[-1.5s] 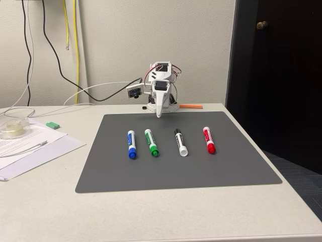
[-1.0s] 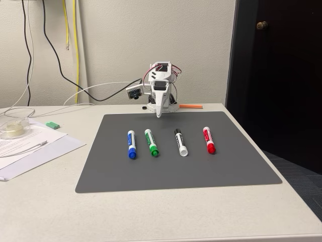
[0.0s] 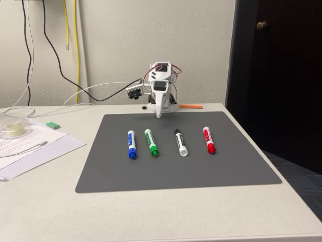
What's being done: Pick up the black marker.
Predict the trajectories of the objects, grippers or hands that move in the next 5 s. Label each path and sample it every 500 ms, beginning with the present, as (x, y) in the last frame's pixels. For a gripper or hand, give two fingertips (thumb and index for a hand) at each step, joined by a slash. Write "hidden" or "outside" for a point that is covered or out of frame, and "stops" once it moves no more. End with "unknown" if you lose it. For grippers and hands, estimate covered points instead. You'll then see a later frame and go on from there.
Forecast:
white robot gripper: (159, 116)/(158, 117) (157, 111)/(157, 111) (156, 106)/(155, 105) (155, 100)/(154, 98) (165, 97)/(178, 91) (178, 109)/(209, 95) (174, 128)/(207, 115) (173, 133)/(203, 124) (171, 138)/(198, 133) (172, 139)/(191, 138) (172, 139)/(180, 138)

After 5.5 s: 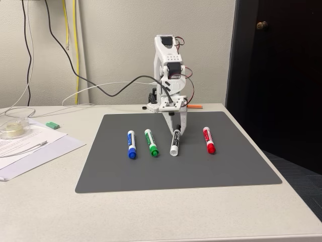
black marker: (176, 140) (177, 127) (177, 114) (174, 97) (173, 95) (175, 108) (178, 126) (181, 143) (191, 143) (187, 143) (188, 143)
red marker: (209, 140) (209, 140) (209, 140) (209, 140) (209, 140) (216, 140) (226, 140) (235, 141) (247, 141) (266, 156) hidden
white robot gripper: (174, 136)/(182, 135) (176, 121)/(184, 120) (178, 106)/(186, 105) (177, 89)/(185, 87) (177, 86)/(184, 84) (177, 87)/(185, 83) (178, 88)/(187, 82) (178, 89)/(188, 80) (179, 90)/(190, 82) (185, 112)/(189, 111) (184, 130)/(192, 130)
human hand: outside outside outside outside outside outside outside outside (273, 109)/(285, 139) (254, 113)/(261, 145) (283, 141)/(298, 162)

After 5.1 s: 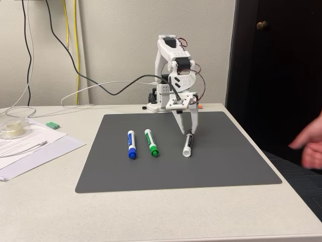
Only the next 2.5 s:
black marker: (189, 143) (189, 143) (187, 135) (185, 128) (181, 87) (178, 83)
white robot gripper: (184, 134)/(193, 134) (183, 140)/(200, 140) (183, 134)/(196, 134) (184, 128)/(193, 128) (181, 91)/(190, 88) (180, 87)/(186, 84)

